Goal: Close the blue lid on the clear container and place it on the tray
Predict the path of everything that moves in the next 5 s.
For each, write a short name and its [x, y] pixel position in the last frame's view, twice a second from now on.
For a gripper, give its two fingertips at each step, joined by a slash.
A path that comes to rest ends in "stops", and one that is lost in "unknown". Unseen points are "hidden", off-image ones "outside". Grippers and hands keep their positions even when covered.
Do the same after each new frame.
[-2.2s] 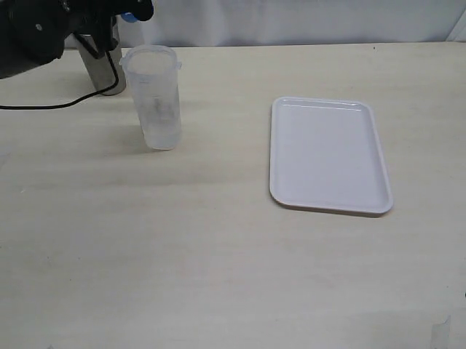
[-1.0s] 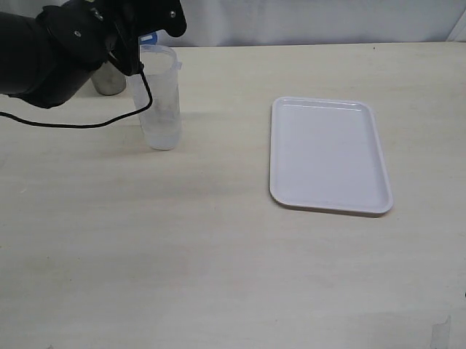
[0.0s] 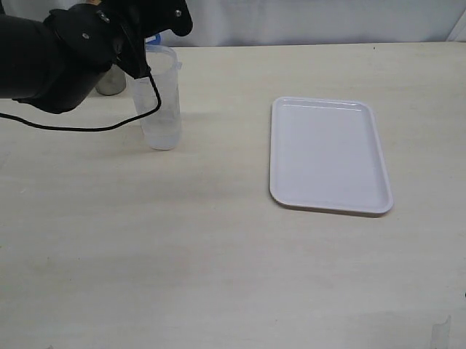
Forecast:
blue lid: [154, 18] hidden hidden hidden [122, 31] [131, 31] [134, 30] [141, 29] hidden hidden hidden
robot's left gripper: outside outside outside outside [90, 2]/[91, 5] [107, 8]/[109, 10] [109, 5]/[110, 7] [123, 3]/[124, 5] [134, 3]/[135, 5] [128, 17]/[128, 20] [126, 18]/[127, 21]

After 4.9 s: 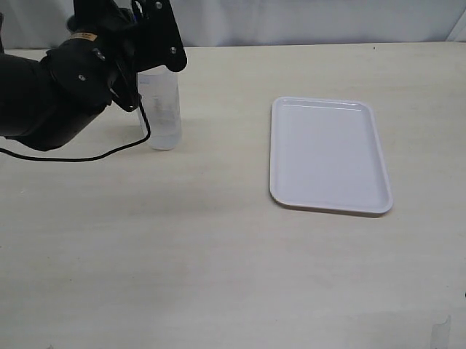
blue lid: hidden [138, 26] [134, 23] hidden hidden hidden hidden hidden hidden [143, 35] [136, 15]
clear plastic container: [155, 97] [155, 97] [155, 97] [155, 97] [155, 98] [147, 100] stops
robot's left gripper: [126, 18]/[127, 21] [116, 9]/[117, 11] [110, 3]/[111, 6] outside [116, 4]/[117, 6] [123, 11]/[124, 14] [123, 14]/[125, 17] [136, 16]/[137, 18] [132, 13]/[133, 15] [127, 7]/[128, 10] outside

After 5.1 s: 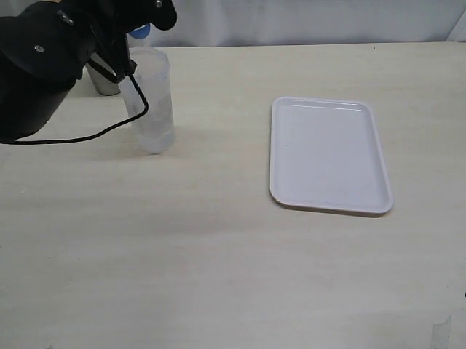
blue lid: [135, 9] [128, 9] [122, 11] [119, 18] [120, 25] [128, 32] [133, 33] [138, 35] [137, 42] [134, 50] [138, 52]
robot's left gripper: outside outside outside outside [106, 5]/[107, 7] [112, 10]/[113, 13] [111, 11]/[112, 14] [129, 22]/[130, 25] [126, 40]/[126, 42] [130, 49]/[130, 51] [137, 64]/[137, 66]

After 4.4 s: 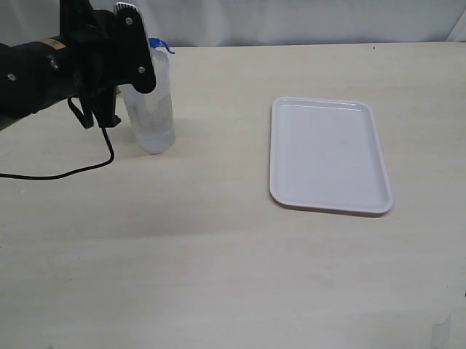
blue lid: [133, 50] [137, 51] [141, 53] [142, 53] [139, 57] stops
robot's left gripper: [128, 46]/[128, 48] [135, 61]/[136, 63] [138, 68]/[138, 70] [137, 68]/[138, 70] [133, 76]/[134, 78] [132, 74]/[132, 77] [134, 73]/[135, 86] [132, 66]/[135, 92] [117, 49]/[131, 104] [88, 49]/[115, 99] [56, 51]/[93, 97]

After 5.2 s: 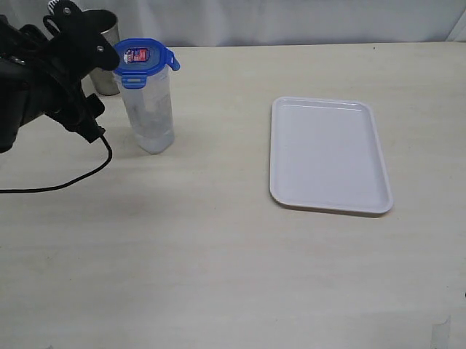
robot's left gripper: [48, 53]/[88, 98] [26, 62]/[40, 76] [36, 75]/[36, 75] [83, 34]/[83, 34] [77, 34]/[77, 34] [17, 37]/[17, 37] outside outside outside [72, 44]/[72, 44] [97, 45]/[97, 45]

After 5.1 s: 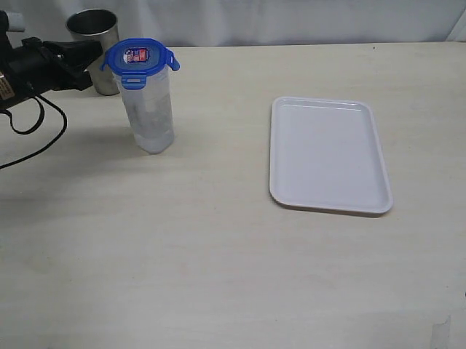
robot's right gripper: outside outside outside [299, 60]/[301, 58] [191, 85]/[193, 83] [179, 86]/[180, 85] [169, 83]/[171, 81] [168, 78]/[169, 77] [174, 73]/[176, 72] [177, 70]/[179, 69] [172, 73]/[173, 72]

